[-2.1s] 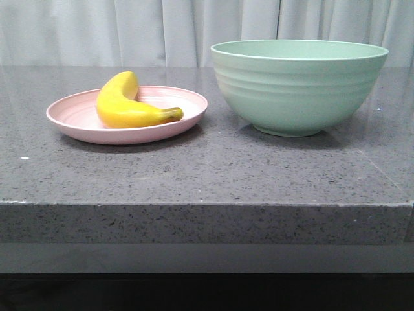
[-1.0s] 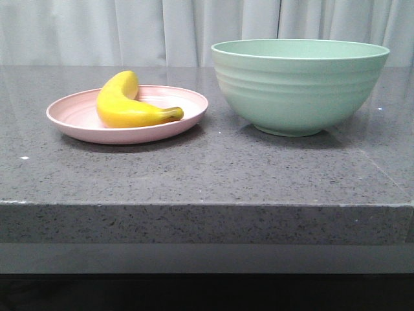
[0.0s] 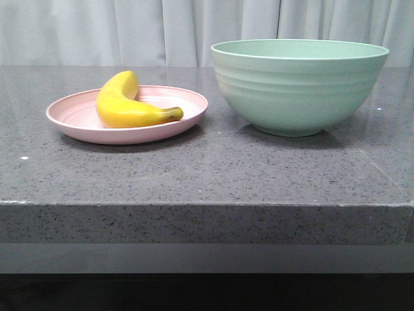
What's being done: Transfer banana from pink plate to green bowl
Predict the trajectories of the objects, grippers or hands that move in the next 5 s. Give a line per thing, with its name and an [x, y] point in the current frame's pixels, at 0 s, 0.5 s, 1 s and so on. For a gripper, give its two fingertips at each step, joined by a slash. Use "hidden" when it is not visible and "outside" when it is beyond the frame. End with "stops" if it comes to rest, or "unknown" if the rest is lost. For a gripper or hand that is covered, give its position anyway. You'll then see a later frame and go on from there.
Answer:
yellow banana: [129, 106] [129, 106] [129, 106] [129, 106] [129, 106] [129, 106] [129, 106] [127, 104] [78, 64] [30, 24] [31, 14]
left gripper: outside outside outside outside [59, 65]/[135, 69] [72, 100]/[144, 100] [80, 119]/[148, 115] [91, 121]/[138, 117] outside outside outside

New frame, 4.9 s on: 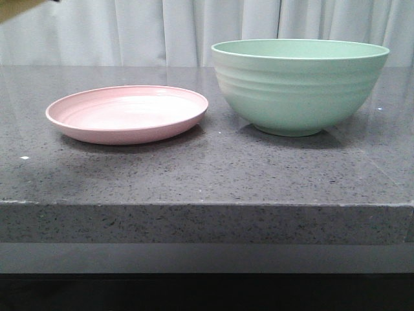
yellow banana: [14, 6] [84, 36] [126, 51] [126, 51] [126, 51] [127, 51] [127, 51] [126, 51] [126, 51] [120, 53] [160, 34]
left gripper: outside [128, 23]/[163, 20] [150, 40]/[188, 39] [150, 40]/[188, 39] [150, 40]/[188, 39] [150, 40]/[188, 39] [150, 40]/[188, 39] [150, 40]/[188, 39] [149, 40]/[188, 39] [148, 42]/[191, 36] outside

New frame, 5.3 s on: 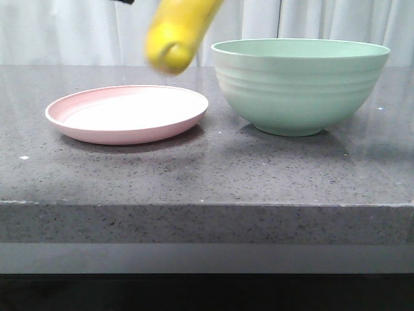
yellow banana: [186, 23] [249, 28] [301, 40] [303, 63] [303, 68] stops

